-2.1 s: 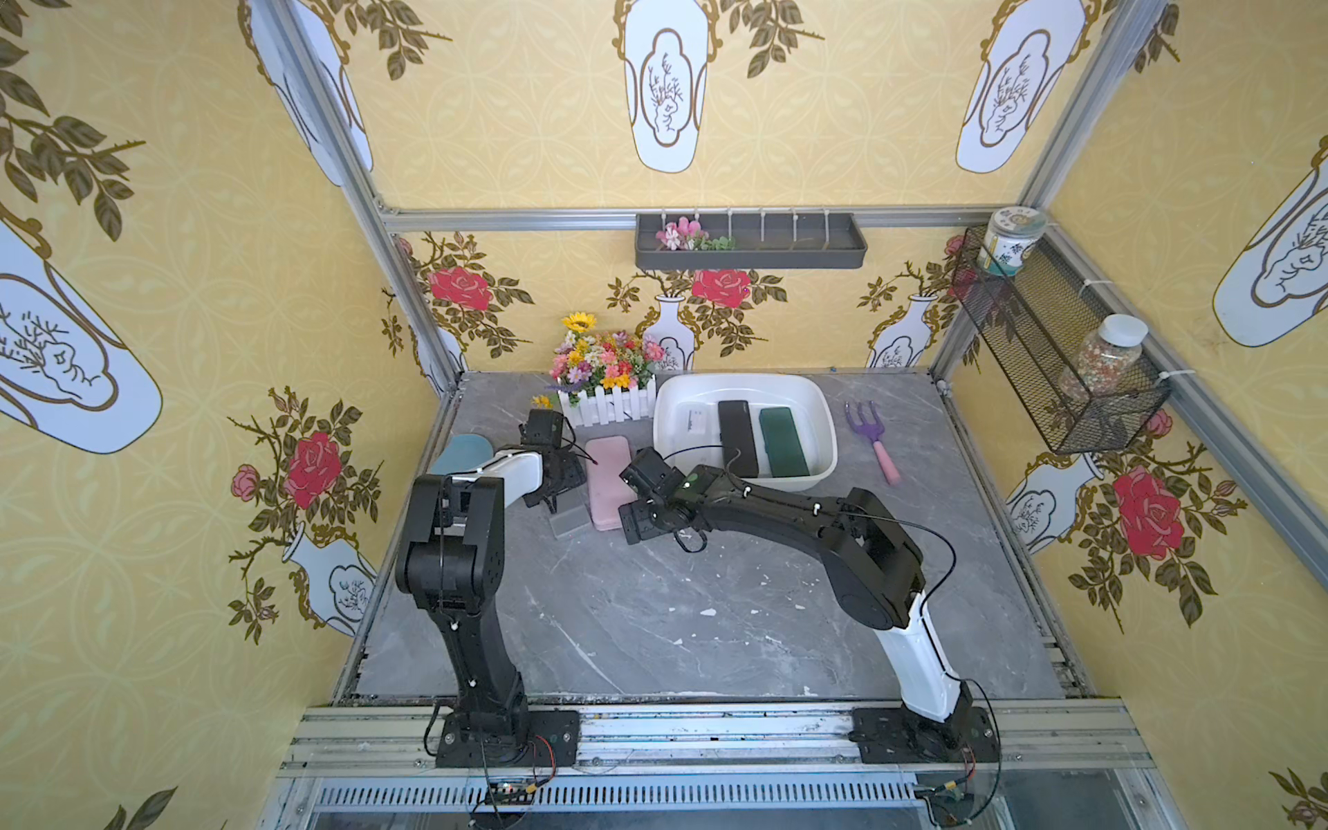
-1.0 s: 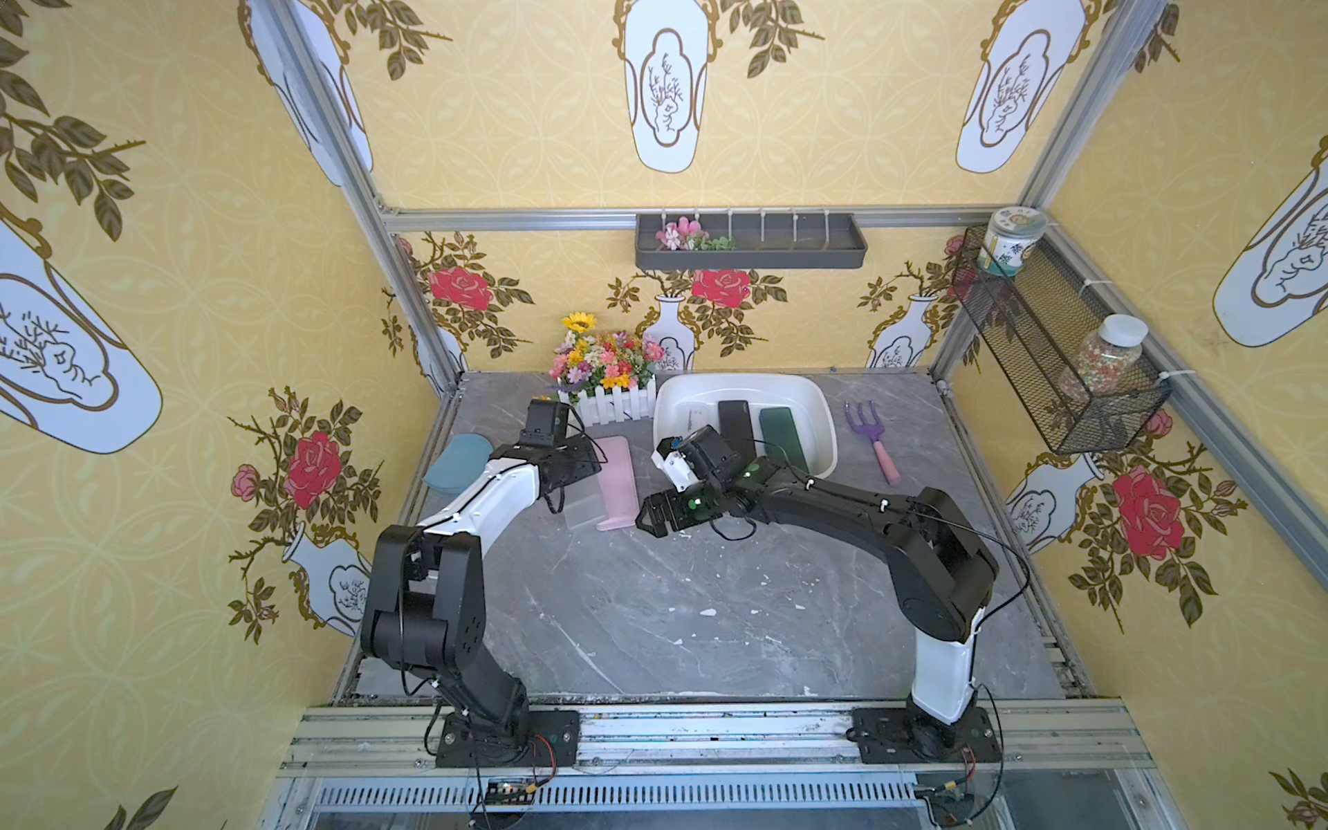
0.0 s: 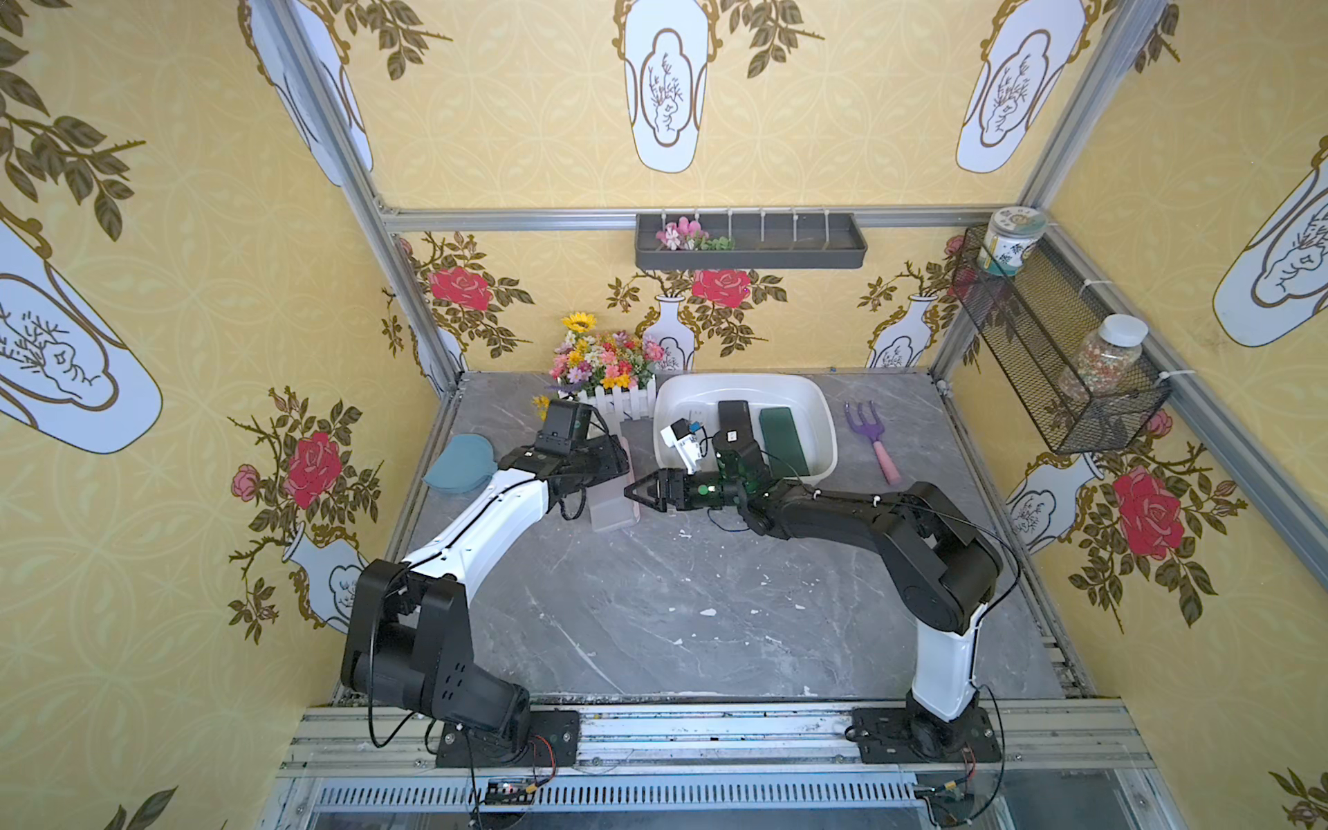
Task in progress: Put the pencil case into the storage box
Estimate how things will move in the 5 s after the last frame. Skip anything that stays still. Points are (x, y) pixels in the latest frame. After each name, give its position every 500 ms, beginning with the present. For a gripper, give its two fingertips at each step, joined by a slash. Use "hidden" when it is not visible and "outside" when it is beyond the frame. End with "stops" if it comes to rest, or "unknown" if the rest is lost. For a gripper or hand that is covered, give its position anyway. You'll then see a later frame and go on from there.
translucent pencil case: (608, 479) (613, 479) (614, 479) (616, 479) (620, 477) (620, 477) (620, 477) (645, 457) (682, 433) (720, 409) (703, 421)
robot's left gripper: (590, 469)/(625, 456) (599, 470)/(633, 458) (600, 470)/(634, 457) (601, 468)/(636, 455) (604, 467)/(638, 455) (601, 470)/(638, 456) (592, 463)/(638, 445) (573, 452)/(621, 433) (563, 462)/(612, 442) stops
robot's right gripper: (626, 492)/(647, 492) (613, 494)/(630, 493) (617, 495)/(630, 494) (619, 494)/(629, 493) (622, 494)/(631, 495) (622, 495)/(629, 496) (622, 496)/(629, 496) (644, 482)/(651, 483) (697, 431)/(703, 435) (722, 426)/(726, 432) (708, 437)/(713, 444)

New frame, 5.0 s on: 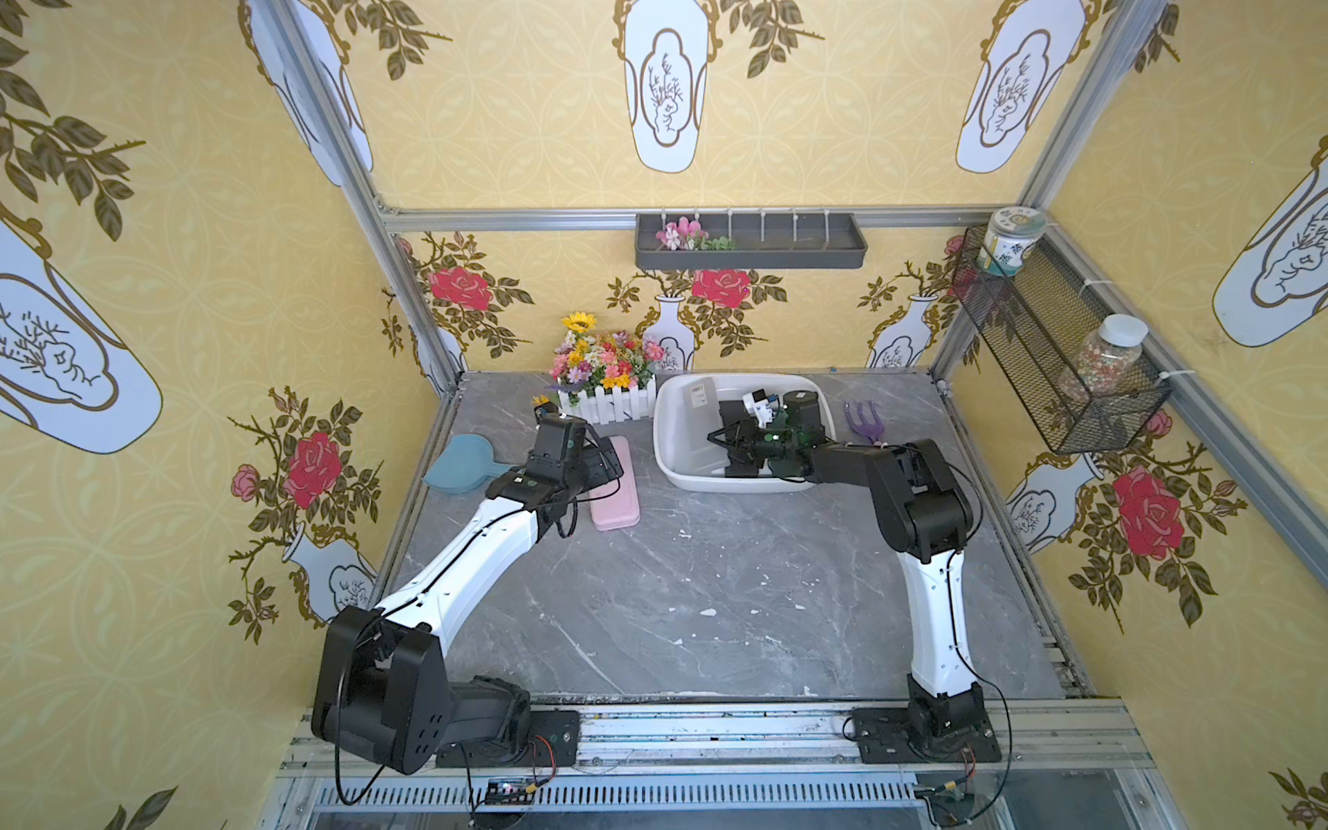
robot's left gripper: (562, 472)/(611, 453) (555, 476)/(604, 457) (556, 476)/(605, 457) (559, 480)/(608, 462) (546, 485)/(590, 458) (535, 500)/(574, 469) (534, 502)/(573, 471) (545, 495)/(582, 465) (578, 468)/(617, 447) (597, 474)/(639, 460) (596, 486)/(640, 475)
robot's right gripper: (708, 437)/(713, 444) (696, 445)/(702, 452) (698, 429)/(717, 448) (693, 418)/(725, 426) (616, 496)/(656, 483) (596, 503)/(639, 483) (601, 506)/(643, 488) (597, 504)/(640, 487) (620, 506)/(665, 489) (641, 505)/(687, 490) (662, 503)/(709, 493)

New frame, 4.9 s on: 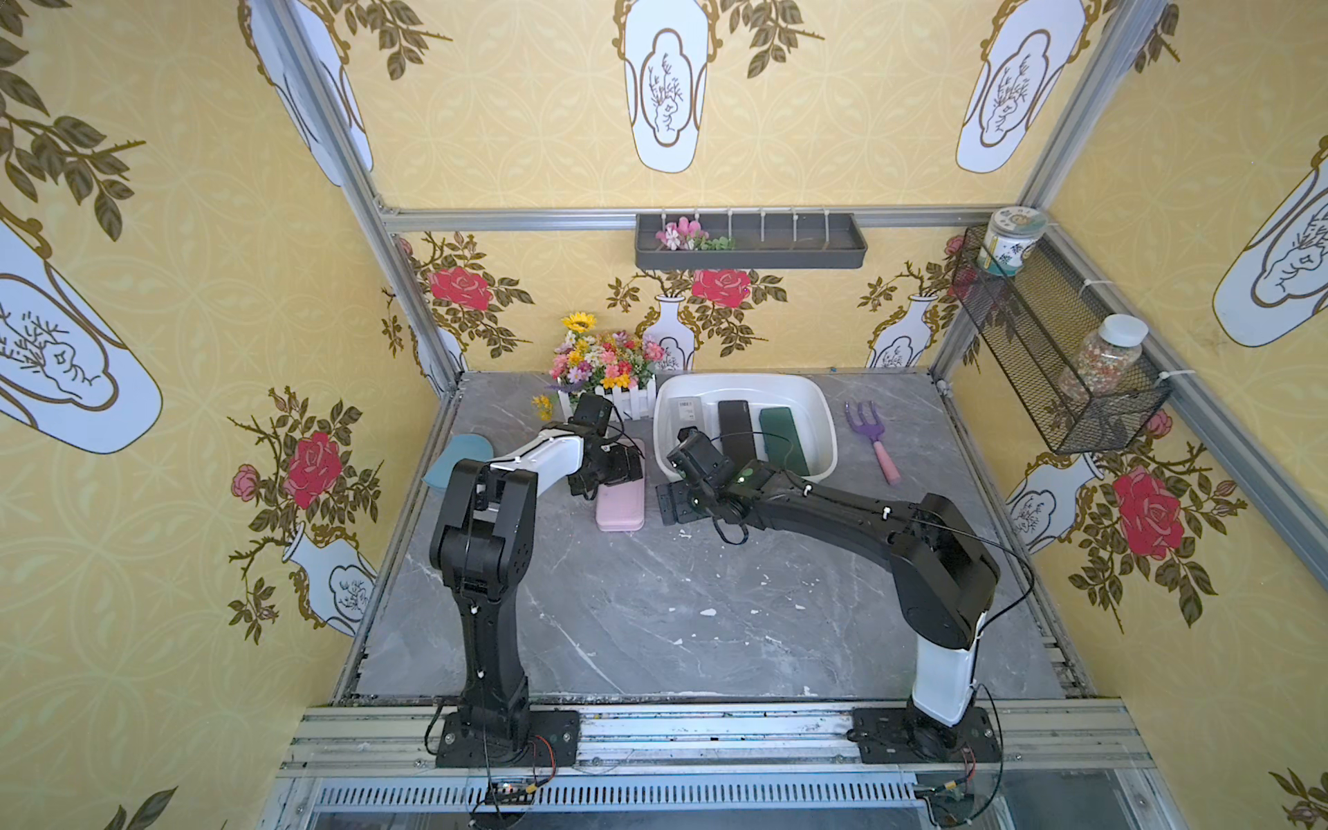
pink pencil case: (620, 483) (629, 490) (639, 505) (636, 525) (631, 535) (627, 535) (625, 535) (625, 535) (623, 530) (619, 523) (618, 519)
robot's left gripper: (595, 485)/(639, 474) (608, 492)/(652, 484) (617, 510)/(662, 502) (621, 532)/(668, 522) (570, 515)/(622, 504) (539, 509)/(586, 482) (521, 514)/(564, 481) stops
robot's right gripper: (662, 503)/(708, 492) (665, 514)/(710, 504) (672, 521)/(718, 510) (678, 534)/(724, 522) (639, 522)/(686, 510) (596, 547)/(642, 531) (602, 548)/(649, 533) (601, 541)/(648, 529) (604, 529)/(651, 525) stops

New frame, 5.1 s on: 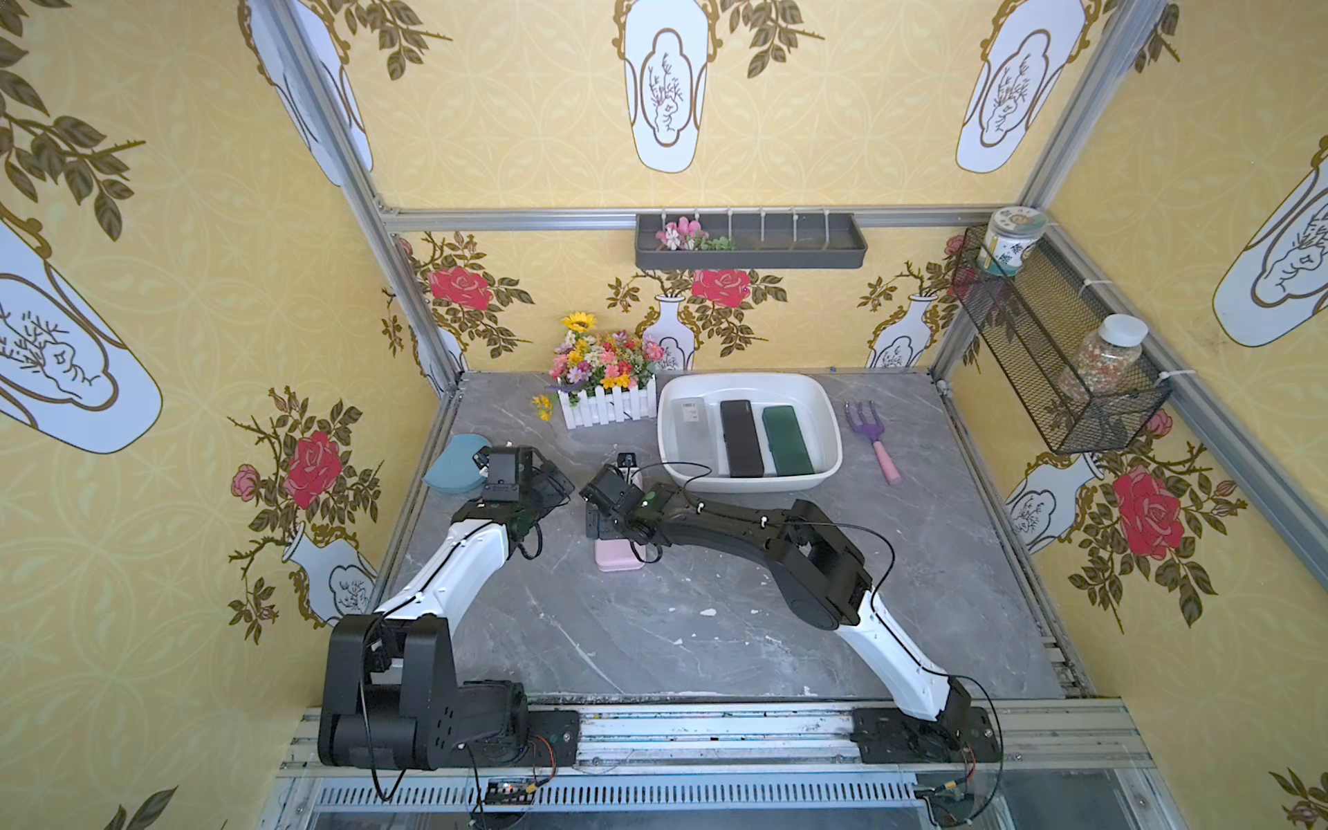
pink pencil case: (618, 519) (629, 525) (645, 533) (652, 539) (653, 511) (687, 459) (739, 423) (739, 425) (740, 430) stops
robot's left gripper: (521, 513)/(559, 478) (522, 514)/(561, 480) (539, 519)/(578, 487) (545, 516)/(584, 485) (546, 517)/(585, 486) (546, 523)/(585, 492) (550, 518)/(588, 487) stops
robot's right gripper: (602, 526)/(648, 523) (606, 523)/(652, 519) (625, 537)/(672, 526) (628, 541)/(675, 527) (622, 521)/(670, 507) (666, 456)/(714, 449) (718, 413)/(763, 414) (721, 420)/(763, 421) (719, 428)/(760, 428) (727, 412)/(768, 412) (731, 426)/(772, 426)

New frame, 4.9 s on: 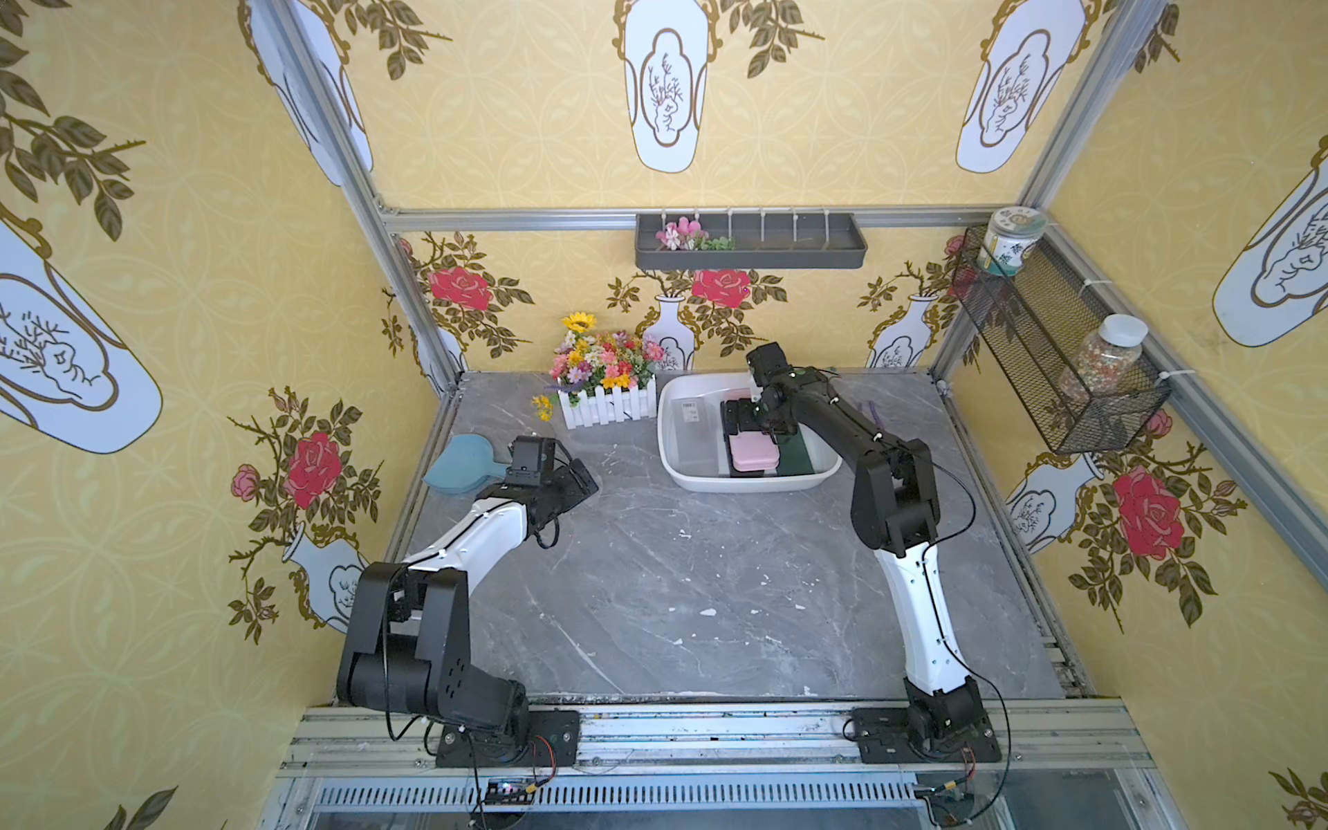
robot's left gripper: (548, 508)/(589, 479) (548, 508)/(589, 480) (548, 509)/(589, 481) (572, 494)/(615, 472) (684, 429)/(730, 425) (704, 432)/(752, 438) (693, 447)/(739, 454) (692, 442)/(738, 445) (689, 446)/(735, 446) (681, 447)/(728, 447) (681, 416)/(732, 417)
robot's right gripper: (730, 426)/(771, 426) (730, 427)/(771, 428) (723, 428)/(764, 429) (727, 430)/(766, 434) (726, 425)/(765, 430) (727, 426)/(767, 430) (728, 428)/(768, 432) (728, 429)/(768, 433) (732, 428)/(771, 434) (741, 419)/(781, 426) (754, 404)/(796, 411)

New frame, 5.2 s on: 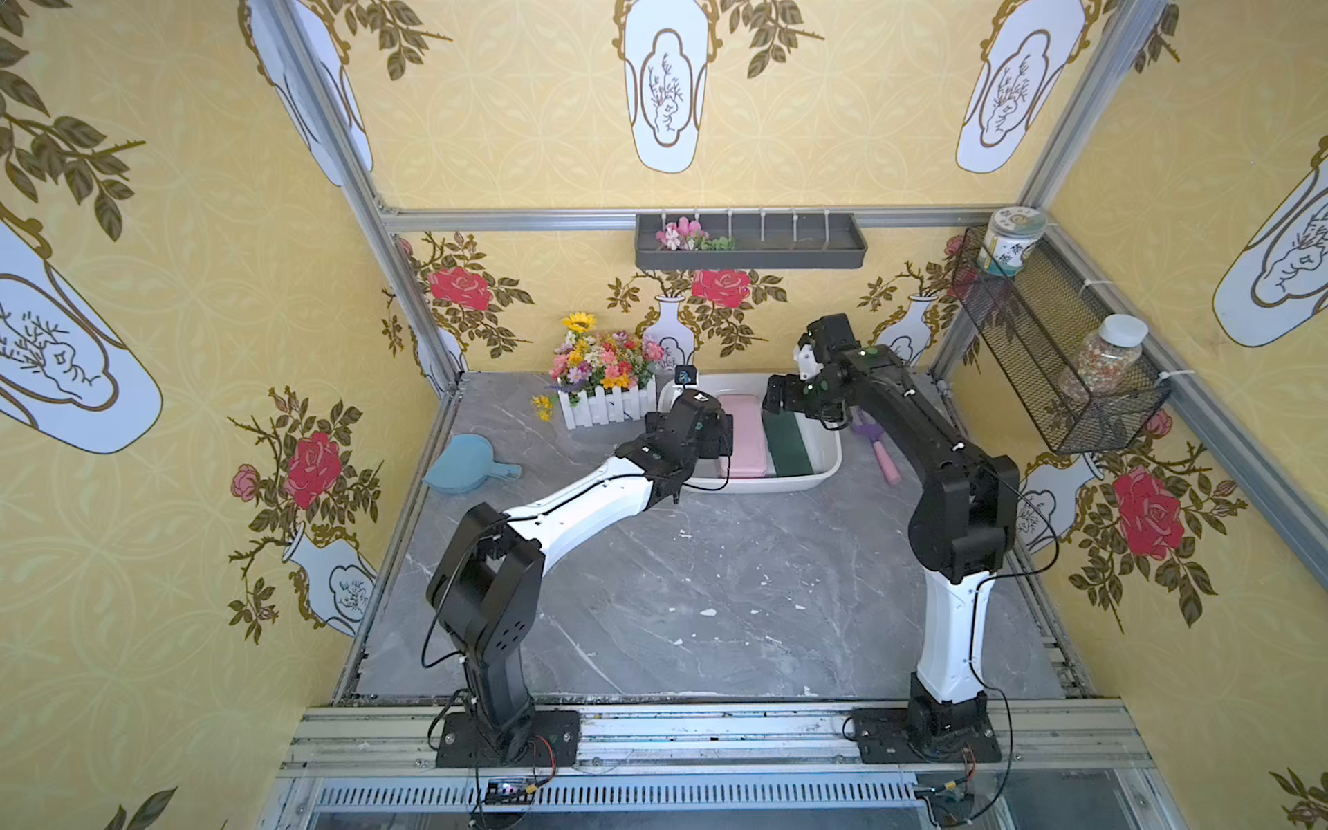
robot's left gripper: (670, 418)/(722, 420) (601, 439)/(655, 437) (542, 474)/(596, 467) (513, 492)/(566, 483) (517, 492)/(569, 486) (509, 497)/(562, 492) (501, 497)/(554, 491) stops
robot's right gripper: (765, 406)/(808, 412) (810, 436)/(857, 440) (824, 455)/(871, 459) (849, 460)/(899, 463) (851, 488)/(900, 491) (840, 499)/(890, 499) (843, 500)/(892, 500) (845, 498)/(895, 499) (857, 509)/(908, 514) stops

